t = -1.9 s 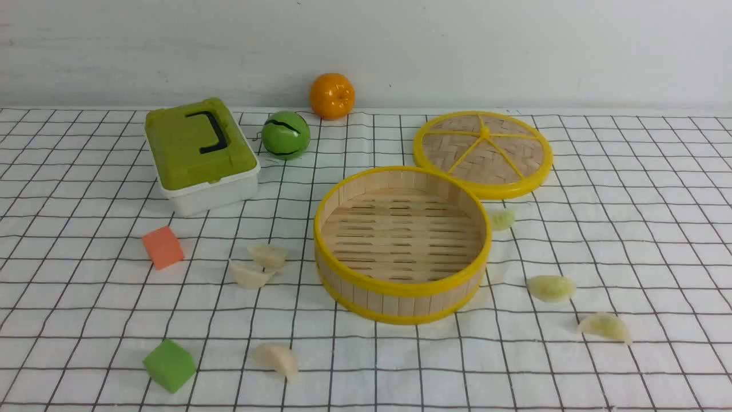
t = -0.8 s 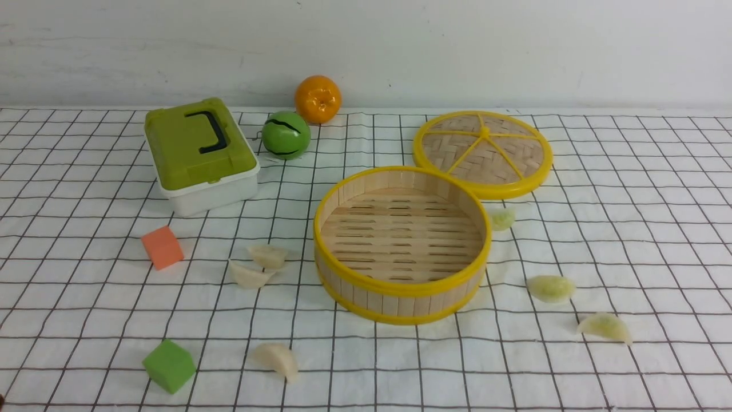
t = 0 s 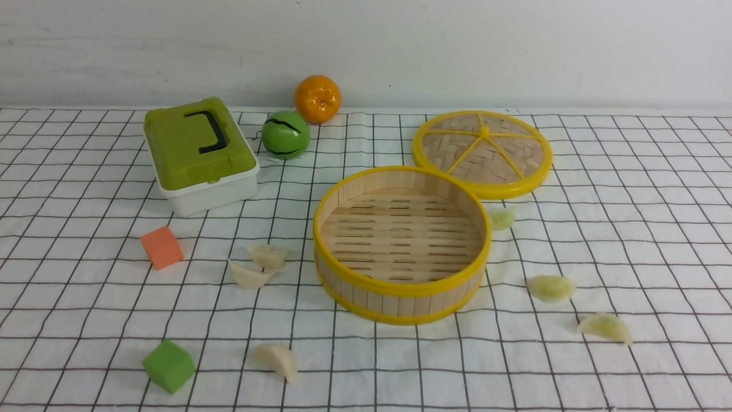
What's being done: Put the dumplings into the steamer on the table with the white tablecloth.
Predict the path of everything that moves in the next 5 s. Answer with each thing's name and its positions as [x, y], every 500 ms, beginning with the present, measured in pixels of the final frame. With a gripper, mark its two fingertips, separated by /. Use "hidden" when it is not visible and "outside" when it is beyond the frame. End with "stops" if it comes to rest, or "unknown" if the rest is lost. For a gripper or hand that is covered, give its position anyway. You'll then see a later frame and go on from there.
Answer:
white dumpling: [268, 256] [268, 256] [268, 256] [268, 256] [268, 256] [266, 255] [268, 238] [294, 177] hidden [390, 216] [390, 216]
orange fruit: [318, 100] [319, 98] [326, 97] [334, 95] [335, 94] [335, 94] [335, 94] [335, 94] [335, 94] hidden [335, 94]
robot's left gripper: outside [4, 170]/[4, 170] [193, 294]/[193, 294] [290, 242]/[292, 241] [262, 241]/[295, 226] [255, 258]/[289, 248] [254, 248]/[279, 245] [315, 171]/[340, 170] [381, 209]/[403, 212] [376, 185]/[416, 185] [283, 118]/[327, 117]
robot's right gripper: outside outside outside outside [633, 411]/[634, 410] [626, 399]/[628, 398] [623, 396]/[627, 394] [621, 392]/[626, 389] stops

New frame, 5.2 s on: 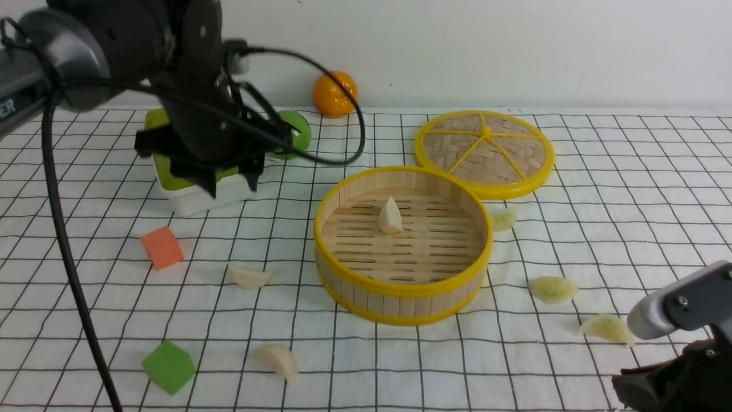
white dumpling: [250, 276] [250, 276] [247, 274] [243, 272] [244, 268] [256, 258] [258, 258] [256, 261] [289, 204] [406, 208] [419, 214]
robot's left gripper: [222, 187]/[259, 185] [242, 264]/[271, 255] [233, 263]/[263, 255] [228, 260]/[262, 250] [218, 263]/[253, 255] [252, 231]/[263, 230] [241, 254]/[281, 245] [249, 255]/[267, 251] [281, 158]/[302, 154] [422, 190]/[442, 189] [412, 212]/[439, 212]

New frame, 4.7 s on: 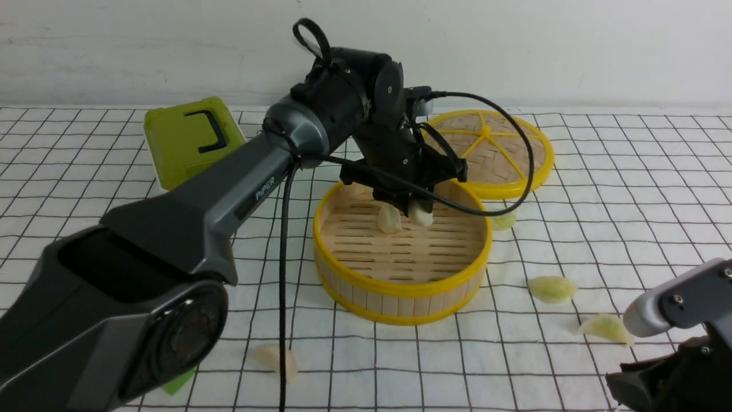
white dumpling: [277, 360] [277, 360] [277, 360] [277, 360] [277, 360] [274, 357] [270, 352] [273, 338] [308, 286] [342, 234] [364, 217]
robot's left gripper: [417, 204]/[436, 203] [406, 205]/[442, 204] [337, 5]/[389, 5] [250, 340]/[288, 361] [274, 343]/[309, 363] [253, 363]/[285, 374] [270, 353]/[303, 351] [260, 340]/[282, 341] [279, 258]/[299, 262] [374, 188]/[391, 191] [367, 205]/[382, 211]

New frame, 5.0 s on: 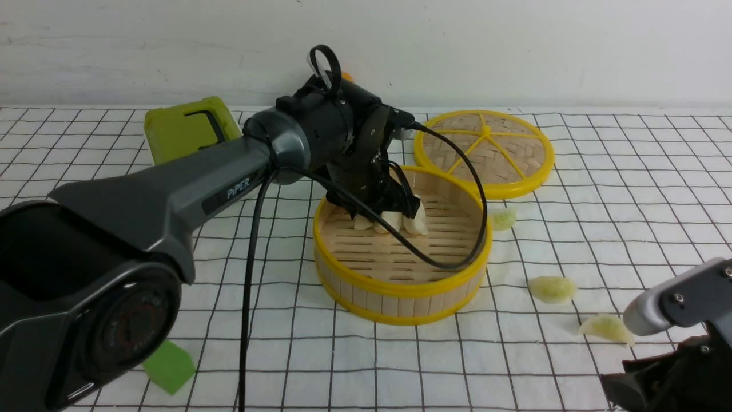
pale green dumpling: [501, 220] [501, 220] [501, 220] [501, 220] [502, 221] [507, 222] [516, 207] [524, 193] [470, 214] [374, 261] [373, 250]
robot's left gripper: [367, 205]/[382, 211] [366, 216]/[386, 221] [336, 117]/[360, 123] [240, 62]/[240, 62] [88, 344]/[88, 344] [84, 331]/[84, 331] [112, 304]/[112, 304] [112, 307]/[112, 307] [114, 309]/[115, 310] [115, 312]/[118, 313] [114, 314]/[119, 314]
robot's right gripper: [604, 388]/[626, 376] [606, 396]/[629, 382] [643, 363]/[667, 349] [569, 268]/[589, 263] [500, 192]/[520, 190] [522, 227]/[553, 222] [508, 233]/[539, 235] [517, 231]/[541, 230] [374, 215]/[392, 208] [349, 252]/[369, 239] [418, 174]/[452, 156]

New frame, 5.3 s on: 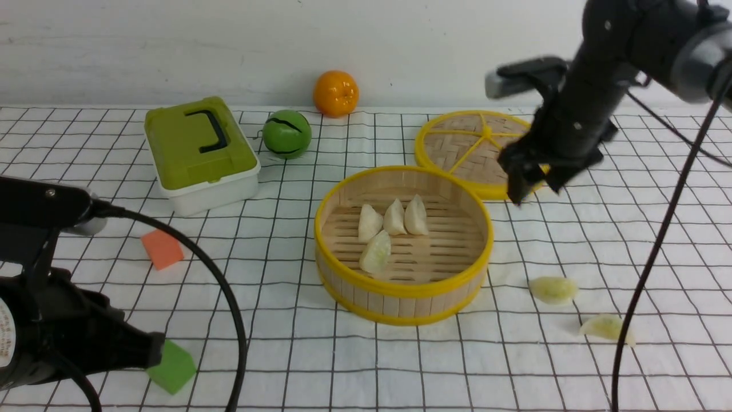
pale green dumpling: [552, 288] [552, 288] [560, 279] [512, 230] [402, 254] [402, 250] stops
pale green dumpling: [606, 328] [606, 328] [606, 328] [606, 328] [606, 328] [606, 328] [606, 328] [606, 328] [599, 325] [592, 322] [567, 308]
robot's left gripper: [116, 318]/[120, 318] [123, 312]/[128, 312] [120, 320]/[126, 320] [120, 322]/[126, 323] [120, 330]/[127, 331] [117, 334]/[125, 335] [118, 336]/[128, 337] [126, 337]/[136, 337] [129, 340]/[140, 341] stops
robot's right gripper: [512, 199]/[547, 189] [537, 281]/[558, 265] [547, 298]/[559, 290] [466, 200]/[483, 200] [389, 243]/[407, 243] [389, 235]/[423, 240] [518, 225]/[550, 199] [597, 339]/[625, 320] [588, 325]/[598, 320] [536, 225]/[536, 225] [594, 267]/[605, 262]

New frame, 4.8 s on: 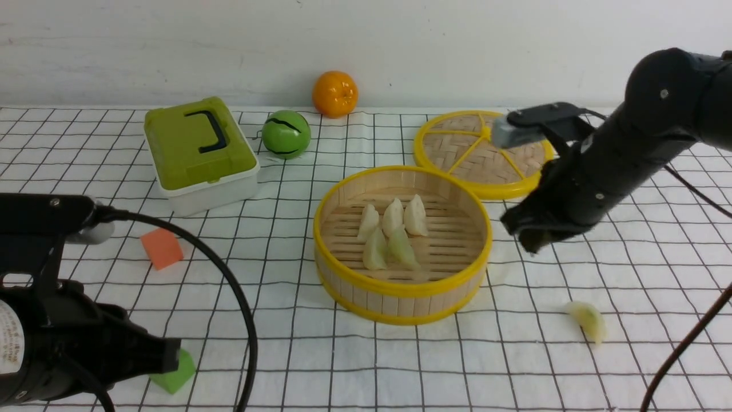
pale green dumpling: [588, 320] [536, 289] [484, 257] [432, 225] [431, 243] [430, 251] stops
robot's left gripper: [133, 336]/[144, 337] [136, 341]/[149, 341] [135, 344]/[147, 345] [135, 356]/[148, 356] [135, 355]/[148, 355] [47, 312]/[51, 313] [14, 317]/[19, 319] stops
robot's right gripper: [524, 243]/[526, 243] [569, 306]/[602, 295] [568, 278]/[584, 274] [418, 215]/[431, 212] [417, 242]/[445, 236] [655, 99]/[655, 99] outside outside outside outside outside

